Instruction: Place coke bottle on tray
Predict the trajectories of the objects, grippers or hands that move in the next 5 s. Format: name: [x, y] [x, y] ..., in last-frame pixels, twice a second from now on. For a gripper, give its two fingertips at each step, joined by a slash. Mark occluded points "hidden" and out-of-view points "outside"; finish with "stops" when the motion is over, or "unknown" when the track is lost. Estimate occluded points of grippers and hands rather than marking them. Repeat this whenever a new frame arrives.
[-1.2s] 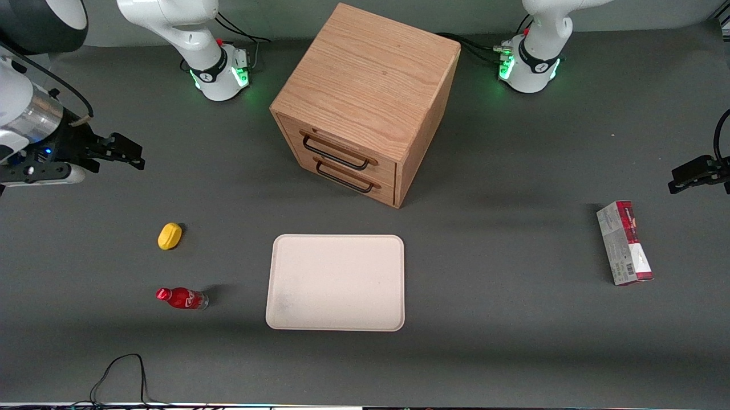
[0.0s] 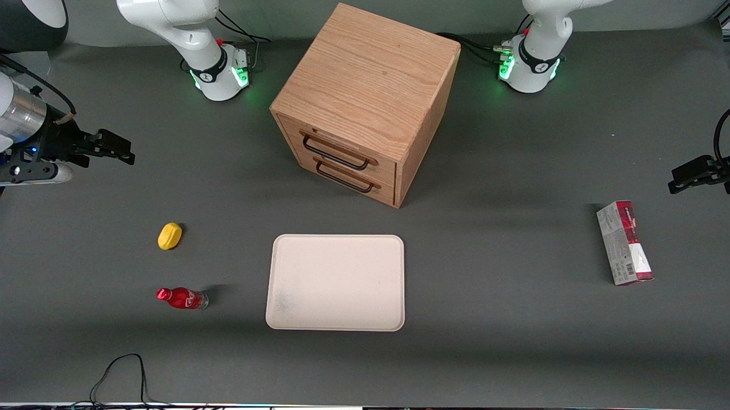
red coke bottle: [184, 298] [184, 298] [184, 298] [184, 298] [184, 298] [184, 298] [184, 298] [184, 298] [181, 292] [163, 266] [138, 223]
gripper: [91, 164]/[132, 161] [84, 196]/[127, 193] [110, 268]/[150, 267] [131, 287]/[167, 287] [149, 297]/[183, 296] [156, 297]/[189, 295] [155, 298]/[187, 295] [160, 298]/[181, 296] [165, 295]/[176, 293] [139, 267]/[151, 265] [102, 216]/[116, 215]

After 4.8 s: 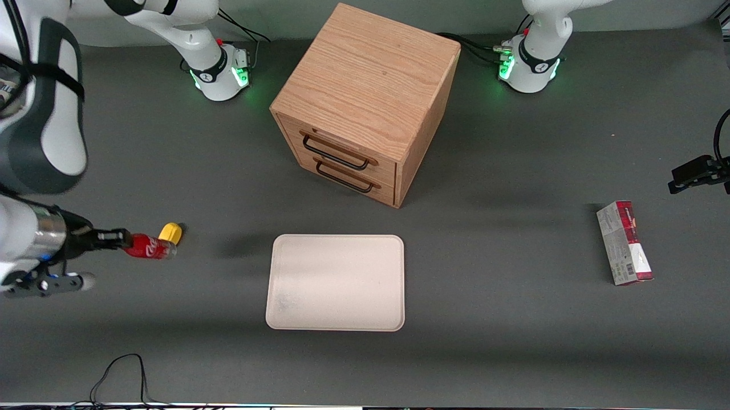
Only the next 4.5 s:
red coke bottle: [146, 246] [130, 200] [132, 185] [192, 236] [249, 284] [267, 296] stops
gripper: [117, 243]/[131, 242] [99, 192]/[113, 191] [102, 170]/[116, 169] [164, 225]/[177, 227] [232, 278]/[244, 281] [253, 292]/[264, 295] [261, 293]/[271, 296] [254, 292]/[280, 299] [228, 281]/[263, 291] [144, 237]/[182, 238]

